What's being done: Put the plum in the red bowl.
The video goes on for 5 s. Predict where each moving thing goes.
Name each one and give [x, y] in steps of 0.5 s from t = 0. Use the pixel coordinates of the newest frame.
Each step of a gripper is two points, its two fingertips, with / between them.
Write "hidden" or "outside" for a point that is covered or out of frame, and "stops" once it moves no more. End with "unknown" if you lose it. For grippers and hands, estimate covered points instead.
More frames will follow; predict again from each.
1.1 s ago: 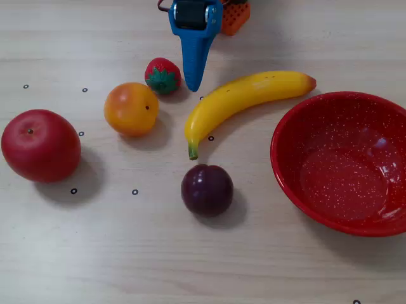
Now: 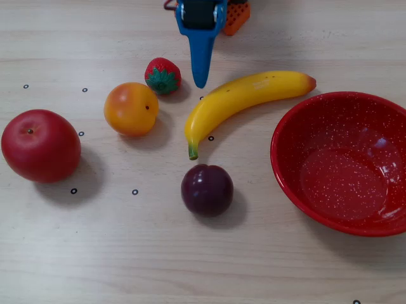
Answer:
dark purple plum: [207, 190] [207, 190] [207, 190] [207, 190] [207, 190] [207, 190] [207, 190] [207, 190] [206, 191] [205, 185] [212, 145]
blue robot gripper: [200, 86]/[202, 82] [200, 89]/[201, 84] [200, 101]/[201, 91] [201, 147]/[203, 120] [204, 186]/[205, 148] [208, 213]/[207, 168] [209, 217]/[208, 173] [209, 219]/[208, 177] [210, 219]/[209, 178] [209, 213]/[207, 172] [217, 171]/[212, 134]

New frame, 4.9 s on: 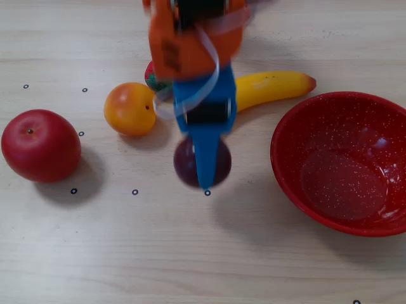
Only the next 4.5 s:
dark purple plum: [202, 161] [249, 82] [357, 51] [349, 119] [368, 172] [373, 197] [381, 188] [378, 163] [377, 158] [383, 170]
blue robot gripper: [206, 188]/[204, 149] [261, 104]/[242, 73] [387, 66]/[336, 41] [375, 141]/[334, 108] [369, 139]/[336, 113] [333, 94]/[318, 82] [259, 43]/[256, 40] [209, 36]/[209, 34] [200, 68]/[201, 65] [204, 89]/[204, 85]

